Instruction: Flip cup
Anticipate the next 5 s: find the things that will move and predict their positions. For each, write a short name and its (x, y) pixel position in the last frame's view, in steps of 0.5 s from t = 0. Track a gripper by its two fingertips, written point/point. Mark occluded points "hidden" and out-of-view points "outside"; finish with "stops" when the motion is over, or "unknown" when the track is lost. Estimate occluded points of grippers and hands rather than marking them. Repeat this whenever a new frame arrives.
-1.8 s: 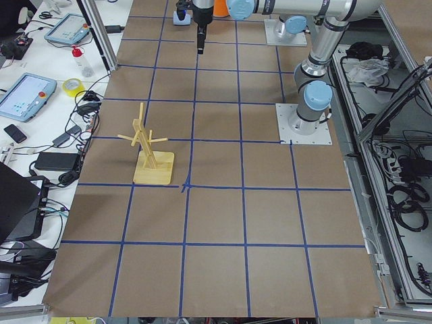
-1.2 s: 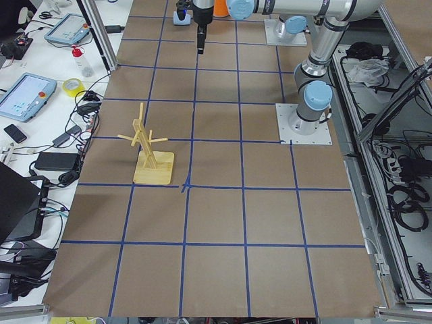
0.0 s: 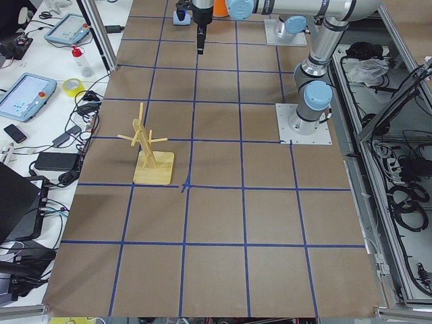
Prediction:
robot's right gripper: outside (191, 2)/outside (188, 17)/(189, 7) (187, 22)/(187, 13) (186, 26)/(185, 17) (183, 26)/(183, 17) (181, 27)/(181, 18) (181, 23)/(180, 19) (182, 17)/(182, 17) (180, 19)/(179, 18) (177, 27)/(175, 22)

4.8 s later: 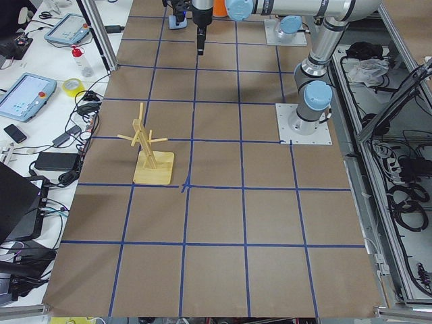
light blue cup: (178, 22) (178, 22) (178, 21) (178, 20) (179, 32) (180, 44) (180, 56) (180, 68) (181, 74) stops
robot's right gripper: (177, 24)/(176, 20) (178, 30)/(176, 25) (176, 29)/(175, 27) (180, 27)/(178, 25) (182, 34)/(179, 33) (182, 48)/(179, 47) (179, 67)/(175, 66) (180, 77)/(177, 76) (182, 78)/(179, 77) (190, 79)/(175, 75) (187, 72)/(172, 67)

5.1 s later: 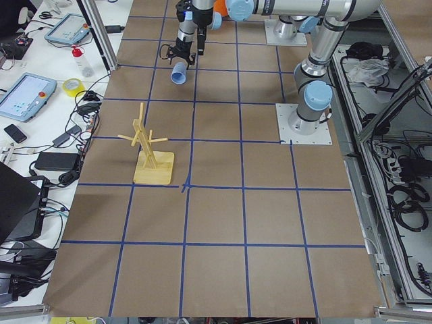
robot's left gripper: (201, 56)/(201, 42) (200, 57)/(201, 44) (200, 58)/(201, 44) (200, 58)/(201, 45) (199, 61)/(199, 47) (189, 65)/(189, 48) (180, 73)/(179, 55) (178, 78)/(176, 62) (180, 77)/(178, 62) (183, 77)/(180, 64) (184, 73)/(183, 66)
robot's right gripper: (187, 69)/(172, 64) (185, 42)/(170, 36) (188, 8)/(174, 0) outside outside outside outside stops

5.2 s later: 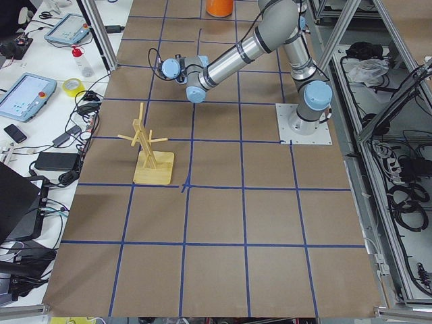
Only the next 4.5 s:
light blue cup: (180, 72) (180, 72) (175, 83) (170, 95) (165, 103) (164, 106) (164, 109) stops
robot's left gripper: (183, 71)/(182, 67) (181, 69)/(181, 68) (177, 74)/(177, 73) (172, 89)/(172, 89) (167, 98)/(167, 97) (167, 104)/(167, 103) (167, 106)/(168, 103) (161, 92)/(165, 81) (181, 63)/(183, 50) (206, 50)/(205, 36)

